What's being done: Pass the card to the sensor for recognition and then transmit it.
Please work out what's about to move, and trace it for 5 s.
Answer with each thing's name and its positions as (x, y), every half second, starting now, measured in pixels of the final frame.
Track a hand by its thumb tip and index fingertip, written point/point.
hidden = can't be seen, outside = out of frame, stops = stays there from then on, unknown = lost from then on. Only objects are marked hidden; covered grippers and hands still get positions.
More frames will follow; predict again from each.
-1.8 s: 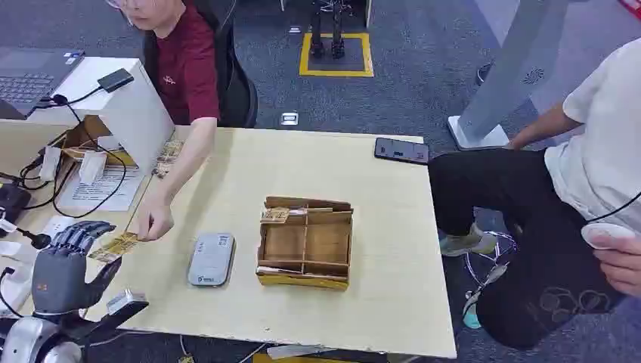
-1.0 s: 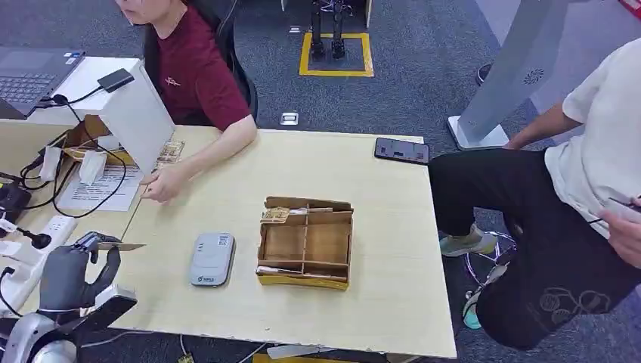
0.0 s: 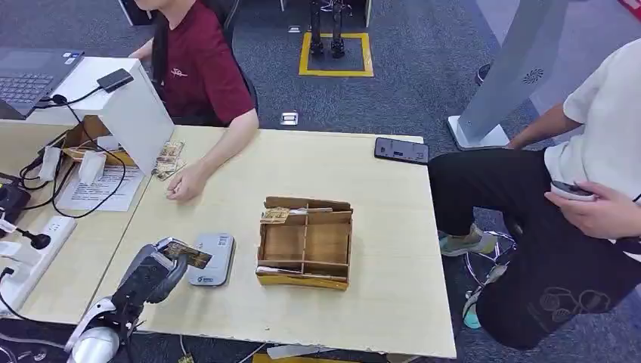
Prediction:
yellow printed card: (188, 255) (200, 245) (202, 241) (205, 241) (203, 249) (203, 254) (206, 255) (209, 258) (214, 262) (195, 241) (139, 183)
light grey card reader: (211, 259) (211, 259) (211, 259) (211, 259) (211, 259) (212, 259) (213, 260) (214, 263) (219, 266) stops
white handheld controller: (577, 196) (556, 198) (563, 200) (565, 202) (555, 206) (546, 210) (540, 215) (537, 217) (553, 206) (555, 192) (537, 176)
dark smartphone: hidden (134, 57) (147, 64) (152, 67) (147, 59) (123, 53) (84, 48) (34, 35) hidden hidden hidden
grey robot hand: (183, 258)/(181, 245) (195, 248)/(190, 237) (197, 244)/(191, 233) (200, 244)/(194, 233) (198, 253)/(194, 240) (198, 259)/(194, 244) (201, 260)/(197, 245) (205, 261)/(201, 247) (209, 265)/(204, 252) (190, 245)/(181, 234) (137, 189)/(120, 179)
right hand of person in red: (169, 189)/(168, 198) (170, 191)/(168, 199) (172, 192)/(170, 199) (172, 193)/(170, 200) (172, 193)/(169, 200) (171, 193)/(168, 199) (170, 191)/(169, 197) (178, 185)/(176, 191) (183, 185)/(183, 191) (178, 177)/(183, 187) (159, 157)/(173, 179)
left hand of person in red: outside (130, 56)/(114, 56) (125, 49)/(118, 55) (121, 46)/(121, 55) (134, 56)/(122, 55) (126, 56)/(107, 53) (90, 42)/(71, 47) (35, 19)/(12, 27) outside outside outside
right hand of person in white: (577, 183)/(546, 195) (558, 185)/(527, 199) (564, 187)/(534, 199) (569, 191)/(536, 201) (557, 195)/(527, 206) (544, 198)/(520, 211) (538, 202)/(516, 216) (536, 205)/(513, 218) (554, 194)/(526, 203) (561, 181)/(528, 188) (551, 167)/(516, 172)

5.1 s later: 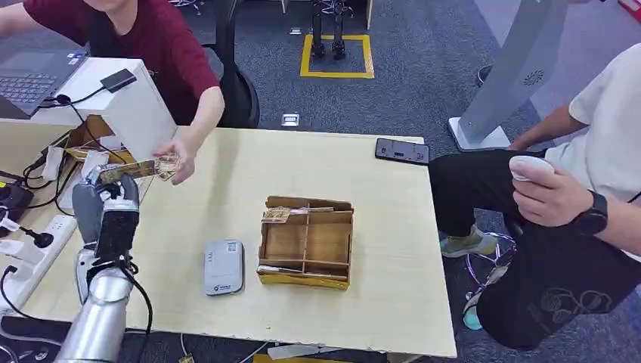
yellow printed card: (128, 171) (147, 158) (166, 144) (172, 157) stops
white handheld controller: (534, 172) (575, 167) (617, 162) (620, 165) (590, 175) (581, 167) (569, 165) (557, 163) (552, 161) stops
grey robot hand: (126, 178)/(108, 168) (147, 189)/(114, 161) (167, 200)/(120, 153) (237, 290)/(229, 234) (249, 307)/(253, 265) (253, 310)/(264, 267) (263, 307)/(277, 263) (273, 304)/(290, 259) (278, 302)/(295, 256) stops
right hand of person in red: (155, 153)/(171, 178) (164, 150)/(176, 167) (173, 147)/(181, 157) (165, 148)/(172, 160) (28, 15)/(6, 3) outside outside outside outside outside outside
right hand of person in white: (549, 164)/(514, 168) (585, 159)/(555, 160) (622, 154)/(596, 151) (624, 157)/(601, 153) (595, 166)/(572, 164) (586, 159)/(565, 156) (574, 158)/(553, 156) (563, 156)/(541, 155) (558, 154)/(536, 153) stops

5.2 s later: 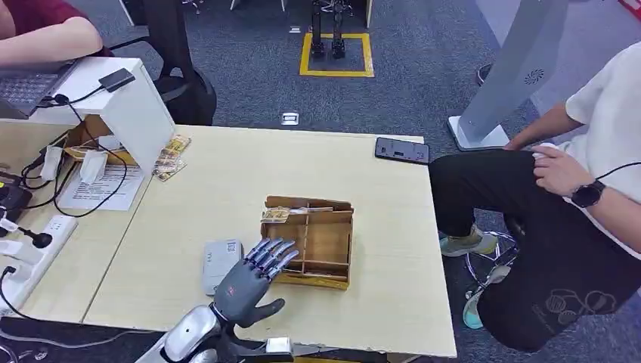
yellow printed card: (277, 271) (277, 271) (277, 271) (277, 271) (277, 271) (277, 271) (278, 268) (276, 265) (272, 263) (271, 262) (265, 260)
white handheld controller: (549, 156) (545, 155) (541, 153) (537, 152) (533, 154) (535, 154) (535, 157) (536, 159) (537, 160) (537, 162) (542, 166)
grey robot hand: (283, 302)/(298, 253) (285, 299)/(298, 249) (286, 296)/(298, 245) (289, 293)/(300, 242) (287, 290)/(298, 239) (286, 289)/(297, 238) (283, 275)/(289, 255) (278, 268)/(283, 259) (273, 265)/(278, 256) (272, 264)/(277, 254) (265, 261)/(270, 252)
right hand of person in white: (555, 150)/(533, 148) (551, 149)/(529, 147) (547, 148)/(525, 145) (543, 147)/(521, 144) (539, 148)/(516, 146) (541, 149)/(519, 148) (541, 152)/(519, 151) (541, 155)/(519, 154) (542, 156)/(520, 155) (543, 159)/(520, 158) (548, 163)/(525, 163)

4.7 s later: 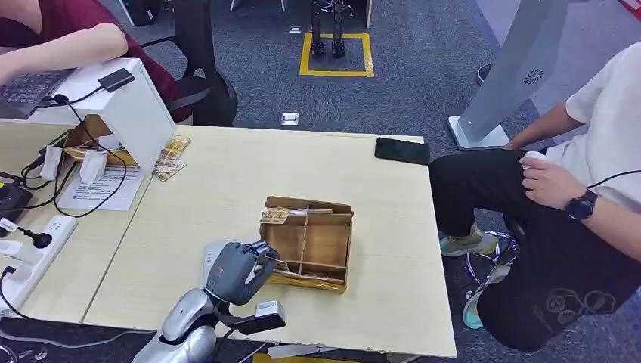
yellow printed card: (270, 262) (262, 259) (251, 255) (238, 247) (226, 237) (208, 218) (191, 183) (182, 178) (176, 163) (169, 152) (164, 153)
white handheld controller: (538, 163) (544, 168) (553, 173) (561, 174) (549, 169) (524, 165) (519, 166) (519, 167) (548, 232) (571, 284) hidden
grey robot hand: (271, 263)/(276, 254) (261, 260)/(266, 251) (245, 253)/(250, 245) (226, 243)/(231, 235) (211, 233)/(216, 225) (195, 215)/(199, 207) (178, 180)/(182, 171) (166, 169)/(173, 163) (170, 172)/(172, 158) (153, 182)/(140, 153) (74, 216)/(21, 150)
right hand of person in red: outside outside outside (70, 46)/(70, 62) (127, 73)/(127, 87) (184, 110)/(185, 120) (168, 162)/(216, 165) (182, 181)/(204, 198) (171, 161)/(192, 175) (162, 145)/(180, 156) (160, 144)/(178, 155)
right hand of person in white: (544, 160)/(521, 160) (551, 164)/(527, 165) (561, 168)/(536, 169) (571, 170)/(544, 170) (560, 165)/(533, 166) (537, 161)/(508, 164) (532, 162)/(503, 166) (532, 163)/(504, 167) (544, 218)/(535, 236) (553, 262)/(561, 291) outside

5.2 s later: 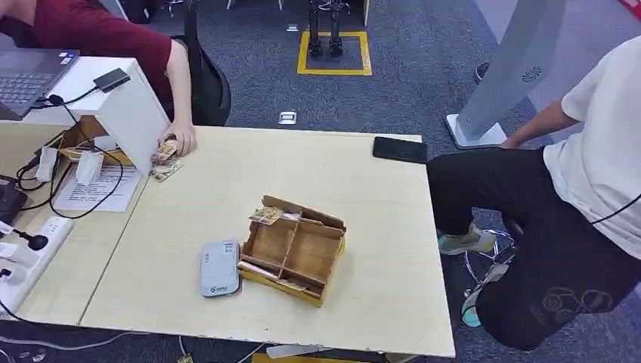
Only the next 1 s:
right hand of person in red: (160, 142)/(179, 153) (165, 135)/(181, 150) (169, 130)/(184, 146)
left hand of person in white: outside (500, 149)/(504, 154) (465, 126)/(465, 138)

